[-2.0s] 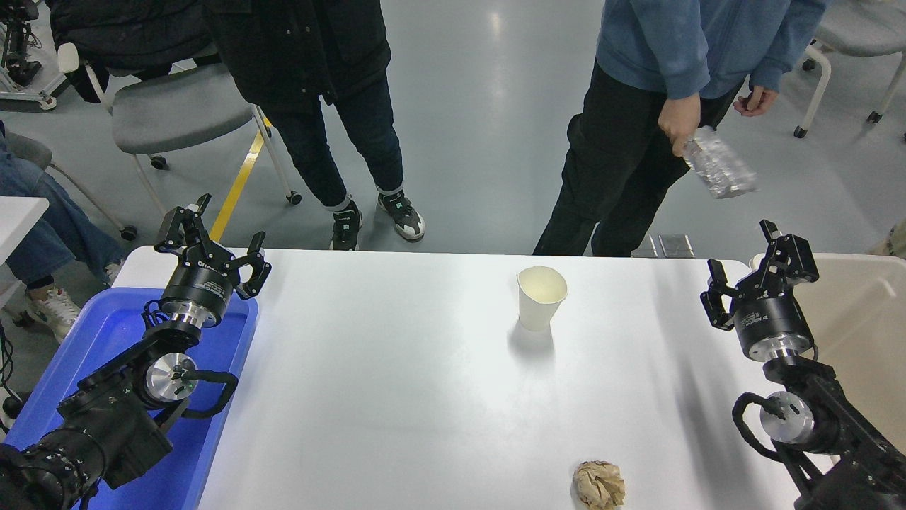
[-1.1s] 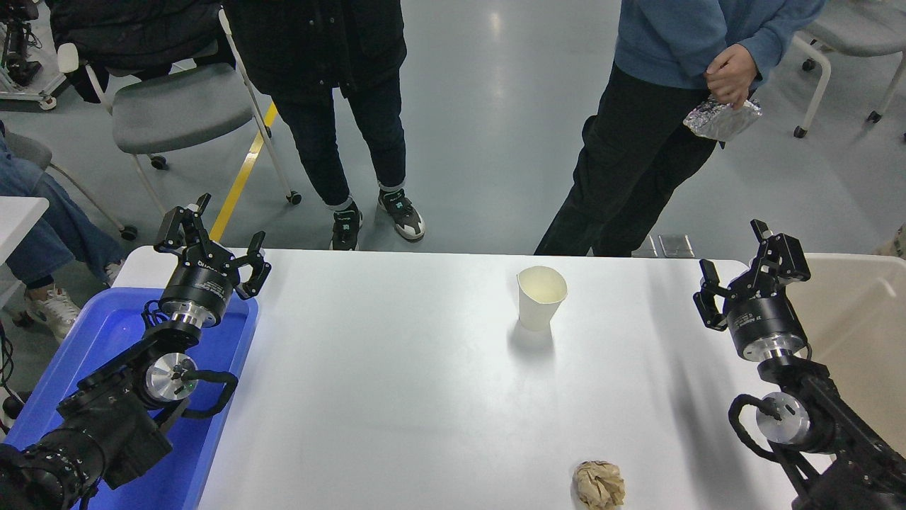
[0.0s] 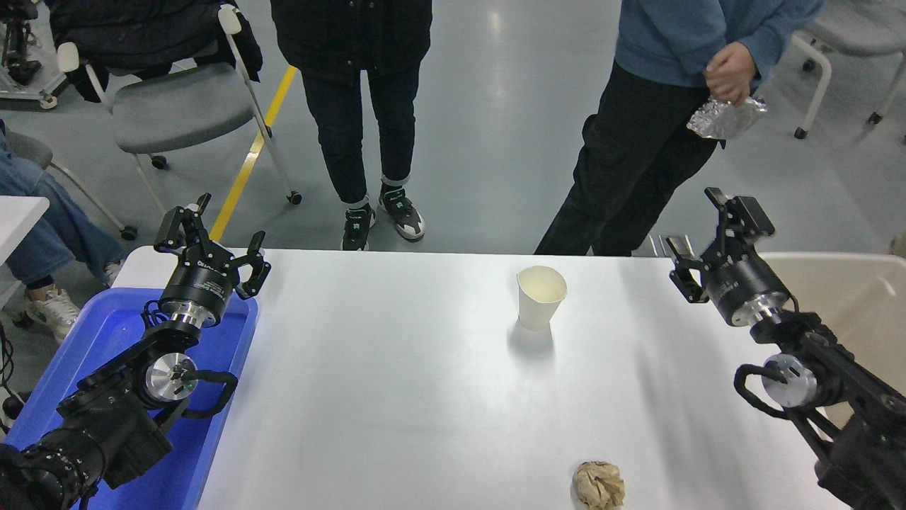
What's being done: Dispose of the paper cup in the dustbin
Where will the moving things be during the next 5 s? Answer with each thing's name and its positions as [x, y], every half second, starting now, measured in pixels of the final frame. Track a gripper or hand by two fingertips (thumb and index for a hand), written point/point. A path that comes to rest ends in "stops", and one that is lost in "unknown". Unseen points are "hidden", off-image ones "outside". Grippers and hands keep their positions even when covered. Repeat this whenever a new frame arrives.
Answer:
white paper cup: [539, 297] [539, 297] [539, 297] [539, 297] [539, 297] [539, 297] [535, 297] [523, 295] [515, 264] [542, 226] [600, 190]
right gripper: [670, 239]/[711, 190] [609, 225]/[603, 181] [540, 250]/[545, 237] [542, 273]/[545, 260] [541, 290]/[543, 274] [536, 296]/[537, 280] [538, 294]/[539, 279] [539, 293]/[541, 278] [534, 256]/[531, 243] [562, 212]/[557, 201] [621, 174]/[616, 164]

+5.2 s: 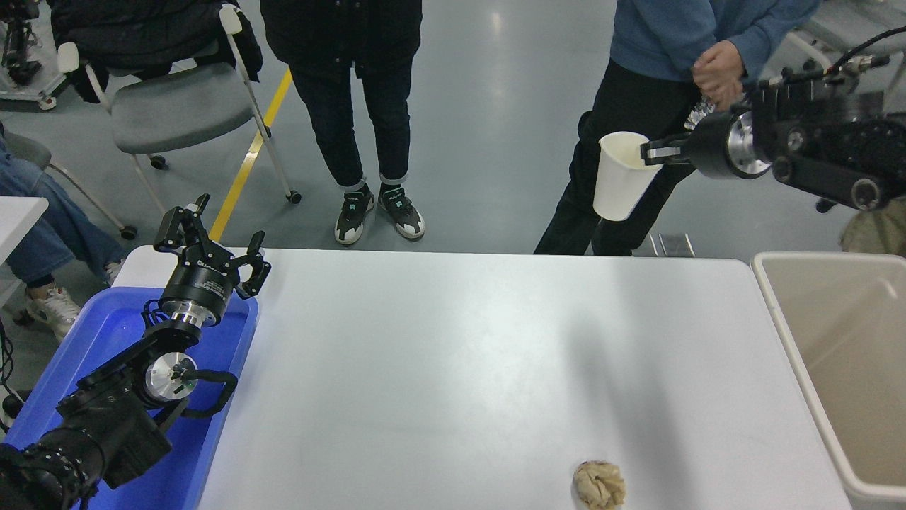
white paper cup: [624, 176] [769, 222] hidden hidden hidden hidden hidden hidden hidden hidden hidden
silver foil container: [723, 109] [720, 115] [725, 120] [729, 119] [744, 105] hidden hidden hidden hidden hidden [841, 3]
right gripper: [646, 159]/[641, 149] [792, 209]/[793, 199] outside outside outside outside outside [883, 297]/[894, 284] [873, 281]/[878, 248] [831, 262]/[844, 204] [734, 238]/[774, 190]
right hand of person in blue: [695, 67]/[701, 84] [705, 70]/[709, 87] [712, 73]/[715, 89] [718, 74]/[718, 89] [800, 42]/[802, 60] outside outside outside outside outside [841, 10]/[861, 7]

